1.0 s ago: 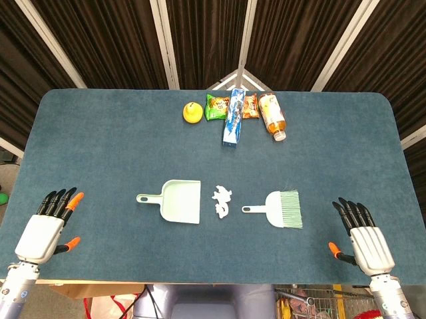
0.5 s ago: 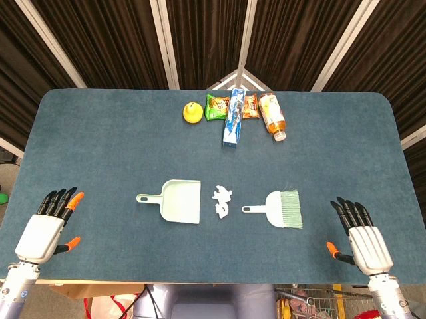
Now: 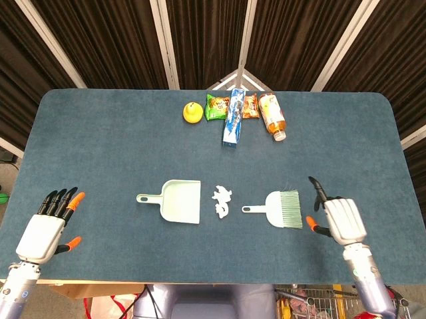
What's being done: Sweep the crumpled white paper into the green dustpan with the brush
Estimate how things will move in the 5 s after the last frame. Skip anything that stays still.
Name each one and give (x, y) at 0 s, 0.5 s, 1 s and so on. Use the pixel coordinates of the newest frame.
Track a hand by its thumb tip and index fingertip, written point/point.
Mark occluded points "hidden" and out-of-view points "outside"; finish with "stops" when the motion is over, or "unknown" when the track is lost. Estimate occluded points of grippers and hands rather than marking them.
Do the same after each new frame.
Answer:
pale green dustpan: (176, 201) (176, 201) (176, 201) (176, 201) (176, 201) (176, 201) (176, 201) (176, 201) (176, 201) (179, 203) (187, 205)
small pale green hand brush: (279, 209) (279, 209) (279, 209) (279, 209) (277, 211) (264, 198) (266, 192) (270, 190) (271, 189) (263, 193) (243, 199)
left robot hand: (80, 238)/(84, 193) (81, 238)/(85, 193) (81, 238)/(85, 193) (82, 239)/(86, 193) (83, 239)/(87, 193) (98, 229)/(107, 186) (123, 215)/(135, 180) (140, 211)/(150, 183) (147, 209)/(156, 184) (151, 209)/(160, 185) (160, 208)/(168, 186)
right robot hand: (308, 217)/(310, 177) (265, 216)/(261, 197) (260, 217)/(257, 201) (262, 217)/(262, 203) (260, 216)/(260, 205) (254, 199)/(256, 187) (259, 190)/(261, 178) (264, 189)/(266, 176) (265, 189)/(268, 176) (257, 193)/(260, 180) (238, 200)/(240, 187)

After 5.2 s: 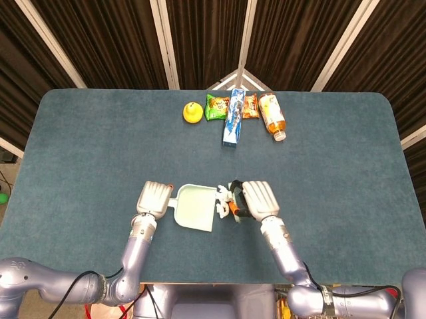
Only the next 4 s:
small pale green hand brush: (236, 201) (216, 201) (220, 201) (225, 212) (205, 215) (226, 196) (263, 177) (279, 184) (262, 203)
crumpled white paper: (223, 194) (206, 198) (197, 200) (198, 201) (195, 200) (195, 202) stops
crumpled white paper: (222, 210) (209, 214) (201, 219) (201, 220) (194, 216) (189, 218) stops
left robot hand: (164, 208)/(172, 186) (168, 210)/(176, 189) (169, 210)/(177, 189) (169, 211)/(177, 190) (170, 211)/(178, 191) (164, 211)/(174, 179) (146, 210)/(155, 167) (120, 212)/(127, 168) (113, 219)/(118, 173)
right robot hand: (230, 203)/(232, 190) (211, 205)/(211, 192) (215, 205)/(215, 192) (219, 214)/(219, 201) (200, 218)/(200, 205) (223, 200)/(223, 188) (259, 184)/(260, 171) (275, 193)/(272, 169) (258, 215)/(251, 176)

